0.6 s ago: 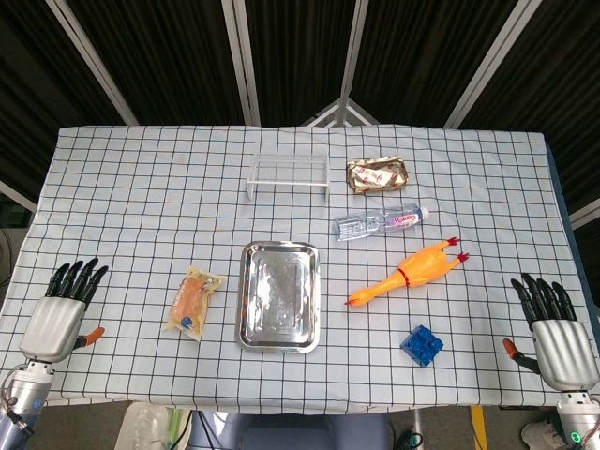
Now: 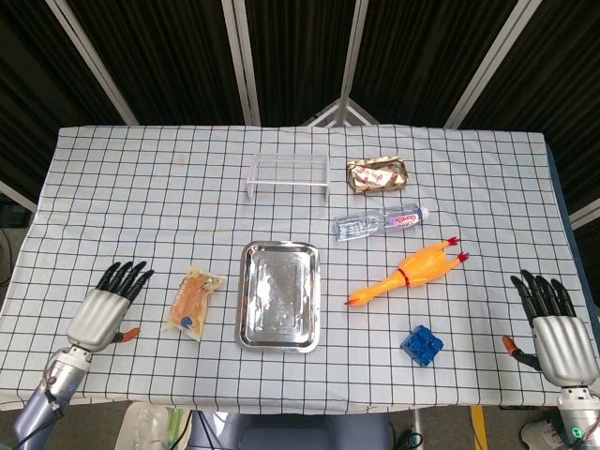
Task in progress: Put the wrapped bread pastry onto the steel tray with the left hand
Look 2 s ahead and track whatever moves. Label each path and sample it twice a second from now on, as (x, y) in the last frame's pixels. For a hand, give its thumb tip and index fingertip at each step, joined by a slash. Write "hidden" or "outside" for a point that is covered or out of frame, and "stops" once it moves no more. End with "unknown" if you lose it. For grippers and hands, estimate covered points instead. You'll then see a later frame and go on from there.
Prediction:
wrapped bread pastry: (193, 302) (193, 302) (190, 301) (238, 291) (281, 294)
left robot hand: (139, 330)/(153, 272) (185, 334)/(212, 278) (182, 323)/(204, 282) (229, 316)/(253, 272) (269, 314)/(299, 262)
right robot hand: (504, 337)/(512, 277) (508, 337)/(517, 277) (508, 337)/(517, 277) (507, 337)/(517, 277) (517, 336)/(528, 274)

